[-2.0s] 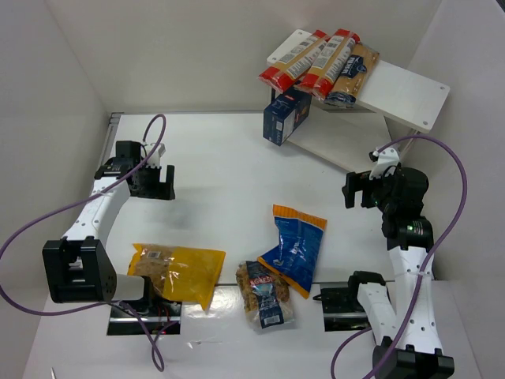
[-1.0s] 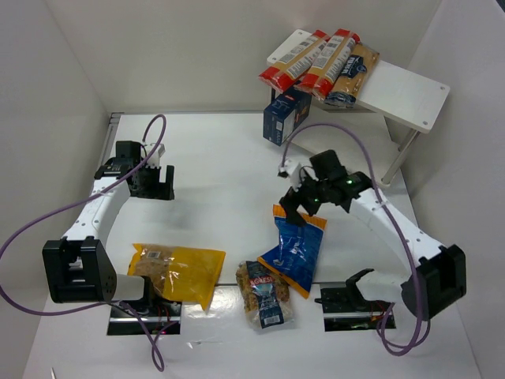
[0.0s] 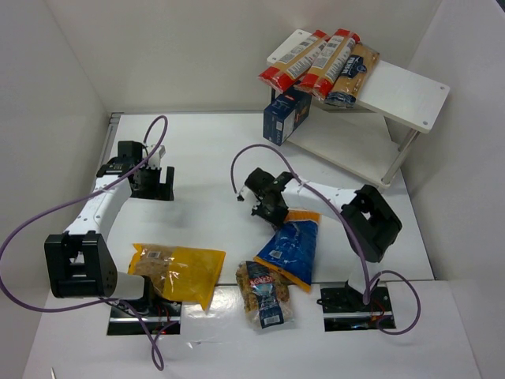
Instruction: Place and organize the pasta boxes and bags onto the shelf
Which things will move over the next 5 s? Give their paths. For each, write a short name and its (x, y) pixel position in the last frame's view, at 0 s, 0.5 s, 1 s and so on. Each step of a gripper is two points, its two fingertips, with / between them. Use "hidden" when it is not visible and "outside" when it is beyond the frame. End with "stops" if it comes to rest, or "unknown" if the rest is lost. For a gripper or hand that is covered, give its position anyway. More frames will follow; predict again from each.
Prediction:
blue and orange pasta bag: (290, 249) (262, 227) (247, 215) (223, 196) (214, 193) (214, 193) (215, 190) (215, 187) (202, 194) (192, 184) (171, 168)
robot's left gripper: (149, 196)/(173, 198) (153, 195)/(176, 198) (158, 192)/(180, 196) (161, 192)/(182, 197) (167, 187)/(188, 190) (197, 193)/(216, 192) (204, 190)/(220, 185) (220, 181)/(220, 181) (204, 185)/(204, 185) (194, 175)/(194, 175) (172, 159)/(172, 159)
robot's right gripper: (277, 225)/(278, 225) (238, 190)/(238, 190) (236, 188)/(236, 188) (214, 171)/(217, 166) (221, 178)/(236, 160) (265, 175)/(282, 156) (265, 181)/(280, 162) (265, 186)/(279, 167) (254, 191)/(261, 181) (240, 189)/(241, 181) (204, 172)/(204, 165)

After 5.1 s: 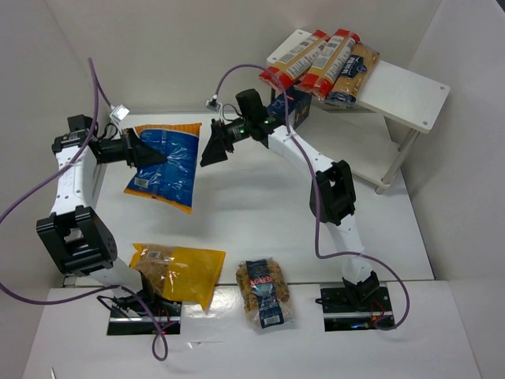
blue and orange pasta bag: (165, 164) (153, 149) (152, 144) (149, 147) (149, 148) (151, 148) (163, 147) (177, 122) (224, 66) (278, 51) (336, 52)
robot's left gripper: (167, 157)/(167, 157) (155, 142)/(155, 142) (154, 136)/(154, 136) (154, 138)/(154, 138) (153, 137)/(153, 137) (148, 141)/(150, 141) (125, 161)/(127, 158) (123, 174)/(125, 172) (127, 181)/(130, 178) (132, 183)/(136, 182) (133, 184)/(137, 184)
robot's right gripper: (200, 165)/(202, 157) (197, 140)/(203, 134) (189, 123)/(197, 120) (176, 129)/(181, 130) (157, 142)/(160, 145) (158, 146)/(160, 146) (161, 143)/(162, 143) (169, 128)/(169, 126) (218, 70)/(220, 64) (267, 42)/(276, 35) (323, 25)/(336, 19)

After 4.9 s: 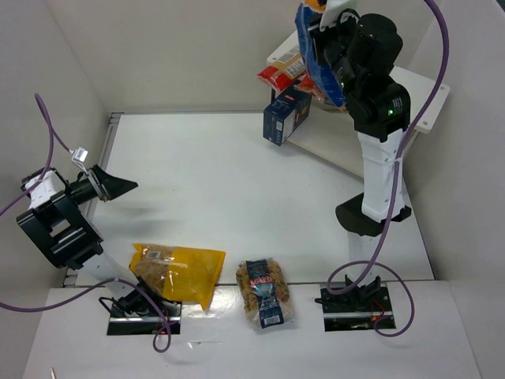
blue and orange pasta bag: (325, 52) (374, 51) (401, 57) (416, 65) (410, 69) (415, 69) (410, 74) (403, 80) (398, 83) stops
robot's right gripper: (312, 27)/(325, 21) (362, 31)/(376, 26) (403, 48)/(417, 43) (424, 62)/(437, 57) (405, 57)/(416, 51) (413, 56)/(423, 50) (409, 55)/(416, 51) (387, 59)/(419, 43) (327, 58)/(359, 41) (275, 92)/(301, 64) (227, 188)/(233, 157)

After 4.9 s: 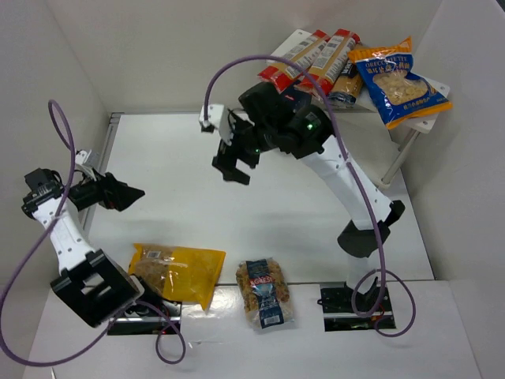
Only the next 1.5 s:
robot's left gripper: (129, 184)/(144, 191) (117, 181)/(140, 186) (105, 183)/(133, 185) (115, 187)/(141, 187)
robot's right gripper: (225, 177)/(232, 145) (267, 207)/(280, 186) (308, 198)/(329, 191) (310, 195)/(332, 188)

